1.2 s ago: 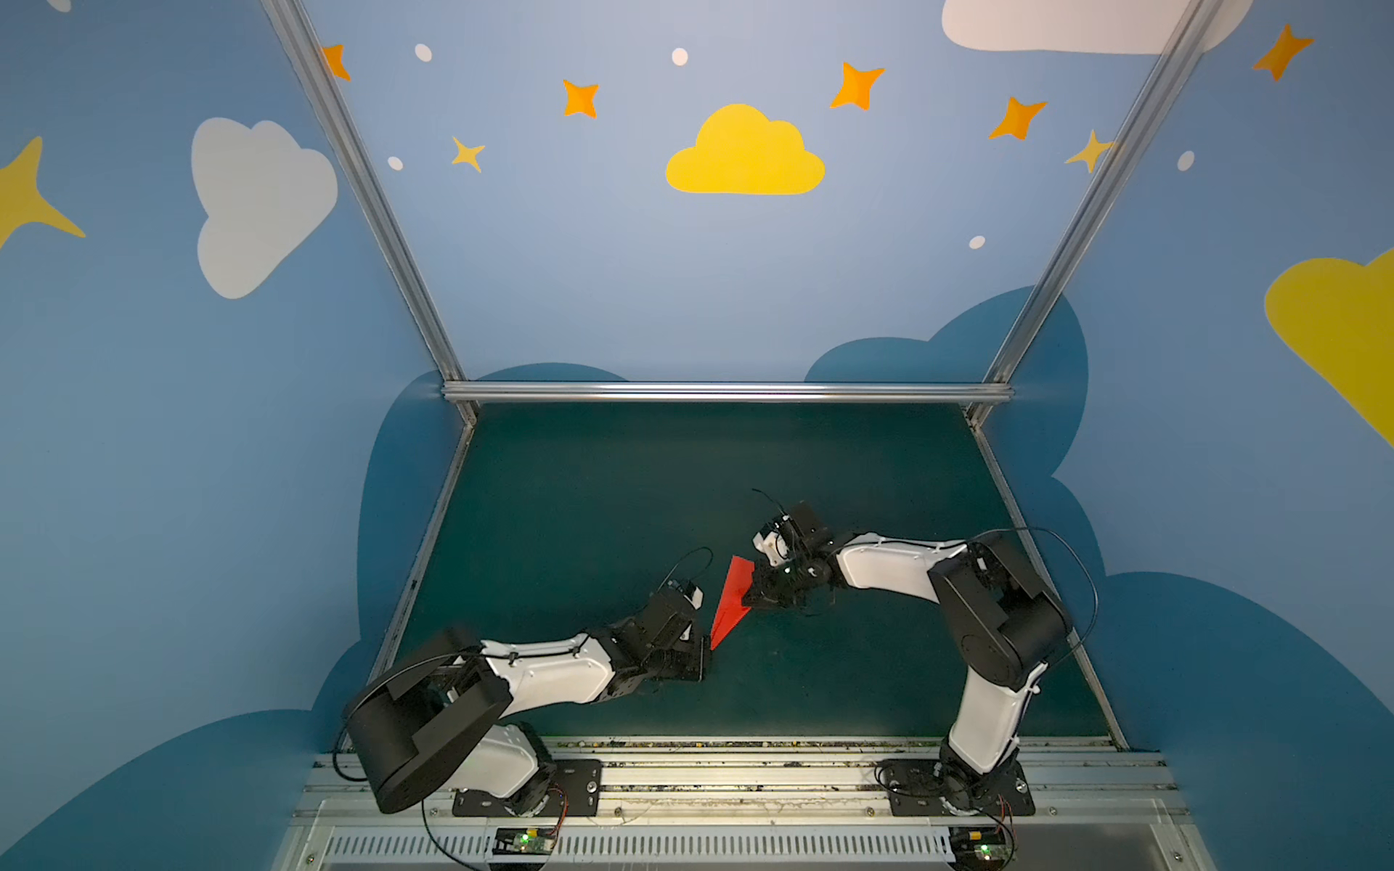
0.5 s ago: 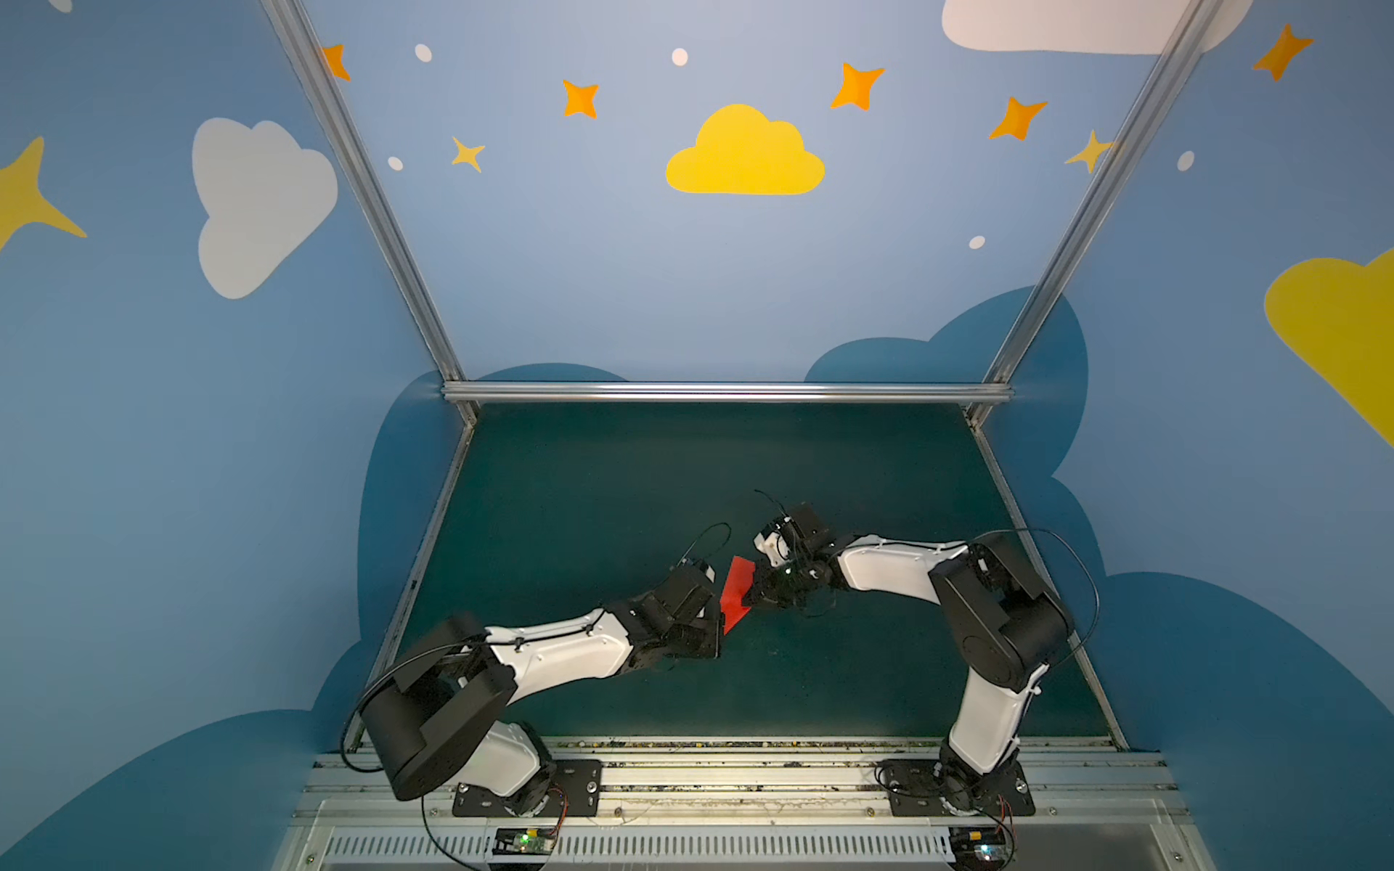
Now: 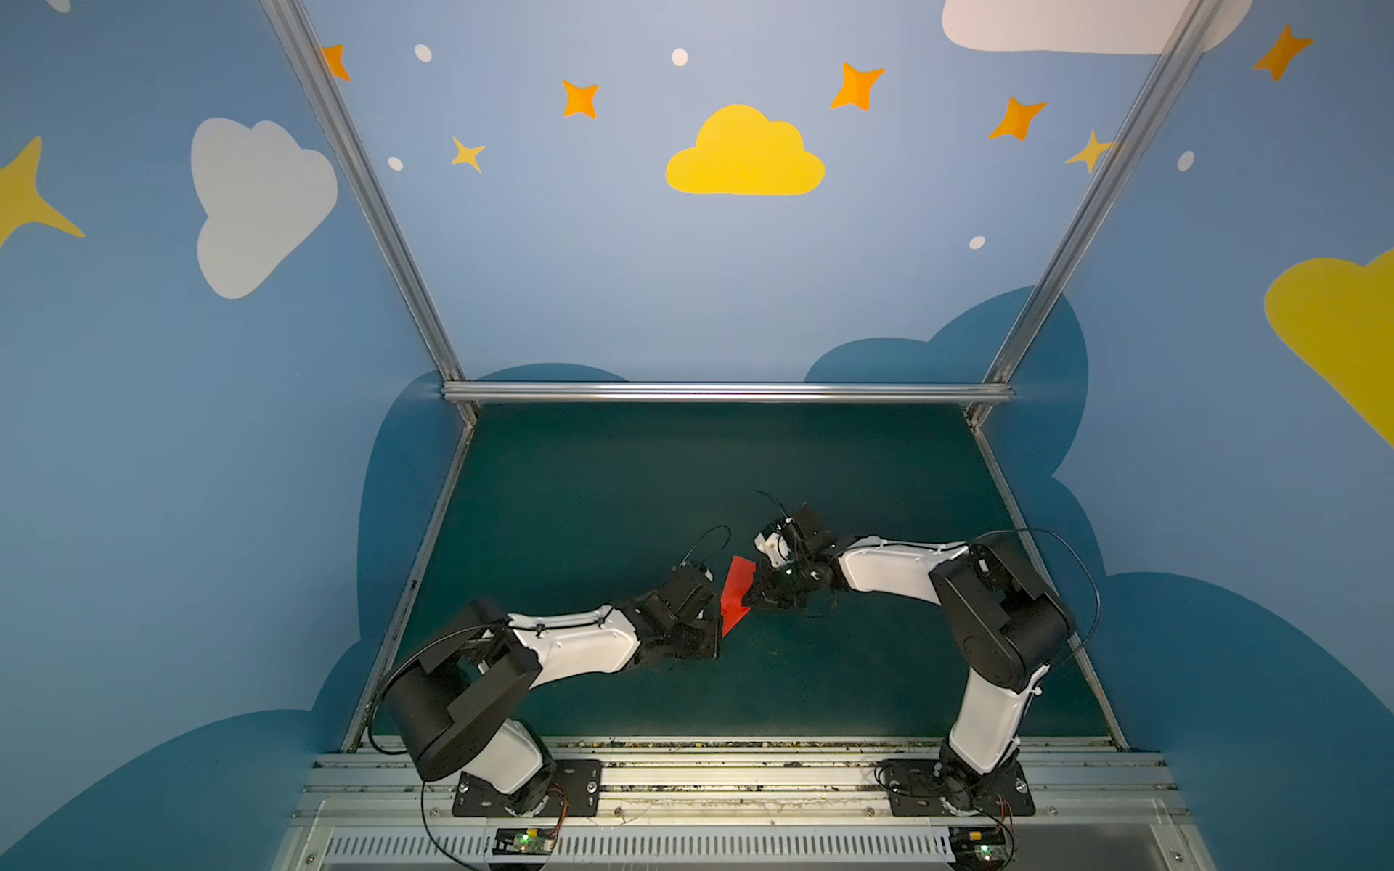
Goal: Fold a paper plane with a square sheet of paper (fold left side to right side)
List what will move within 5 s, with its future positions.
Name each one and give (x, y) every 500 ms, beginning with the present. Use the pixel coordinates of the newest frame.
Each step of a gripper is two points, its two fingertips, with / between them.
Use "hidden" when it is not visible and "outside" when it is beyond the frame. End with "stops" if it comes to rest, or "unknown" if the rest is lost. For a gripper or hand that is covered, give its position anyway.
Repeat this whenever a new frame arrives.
left gripper: (717, 640)/(717, 640) (706, 651)/(706, 651) (690, 662)/(690, 662) (708, 645)/(708, 645) (701, 654)/(701, 654) (694, 648)/(694, 648) (705, 611)/(702, 614) (725, 575)/(716, 586) (741, 560)/(728, 573) (748, 569)/(740, 577) (728, 546)/(724, 551)
right gripper: (747, 597)/(752, 603) (747, 597)/(752, 603) (747, 597)/(752, 603) (747, 597)/(752, 603) (747, 597)/(752, 603) (755, 576)/(761, 583) (772, 556)/(780, 565) (786, 585)/(793, 594) (786, 601)/(793, 610) (786, 601)/(793, 610) (793, 613)/(800, 620)

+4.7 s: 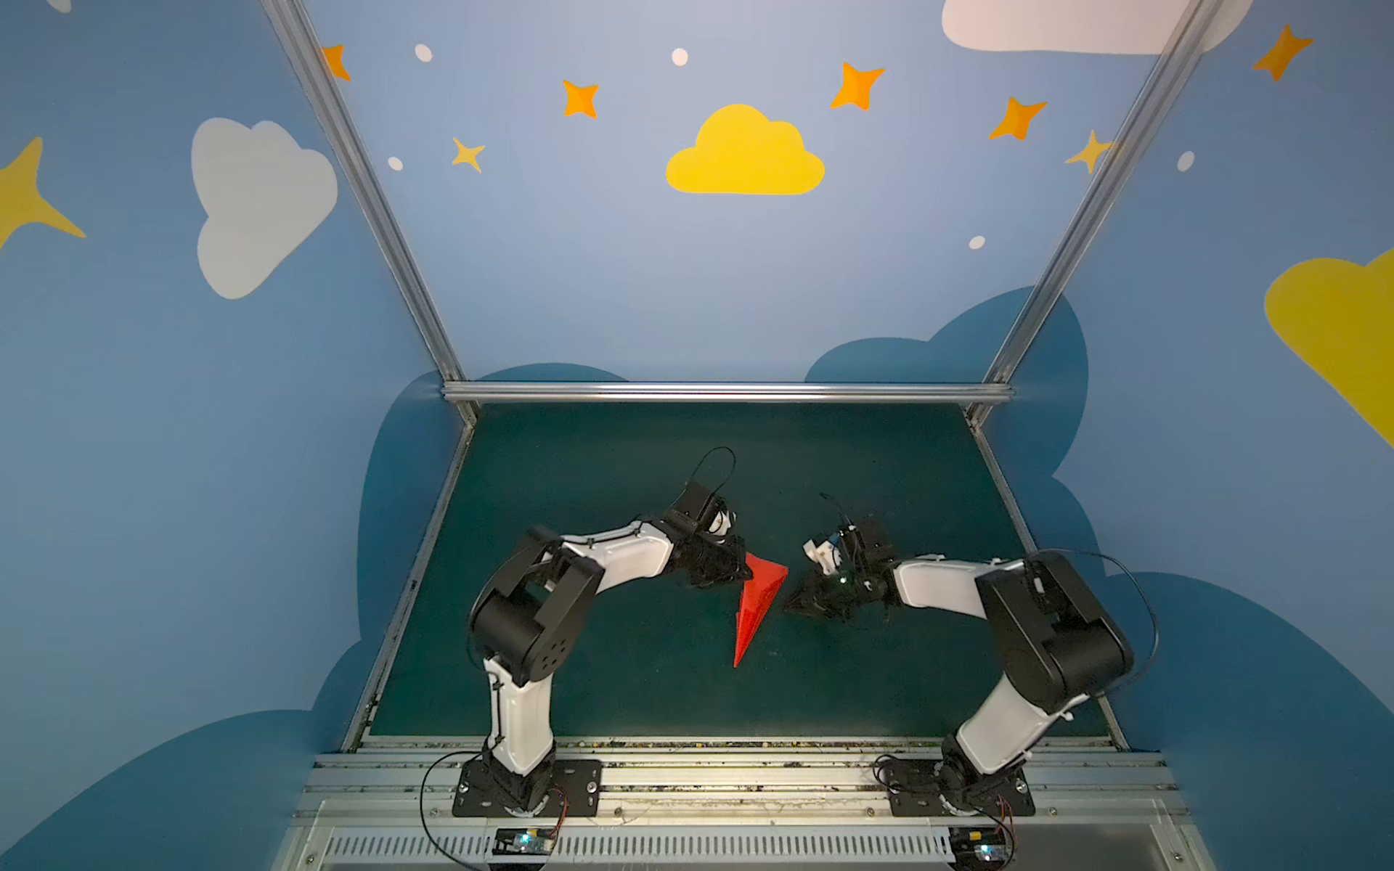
red paper plane: (756, 599) (711, 576) (696, 586) stops
left gripper: (752, 573)/(745, 579) (717, 554)/(711, 557) (709, 573)/(701, 573) (713, 589)/(704, 589) (716, 597)/(704, 597) (724, 573)/(709, 573) (682, 542)/(634, 547) (603, 551)/(514, 560) (592, 556)/(512, 561) (589, 550)/(543, 560) (590, 540)/(584, 557)
right gripper: (786, 601)/(793, 610) (790, 620)/(798, 628) (787, 628)/(796, 637) (788, 629)/(797, 638) (791, 629)/(800, 638) (798, 617)/(806, 627) (829, 588)/(834, 604) (872, 566)/(870, 589) (875, 551)/(874, 570) (880, 543)/(881, 560) (886, 540)/(889, 557)

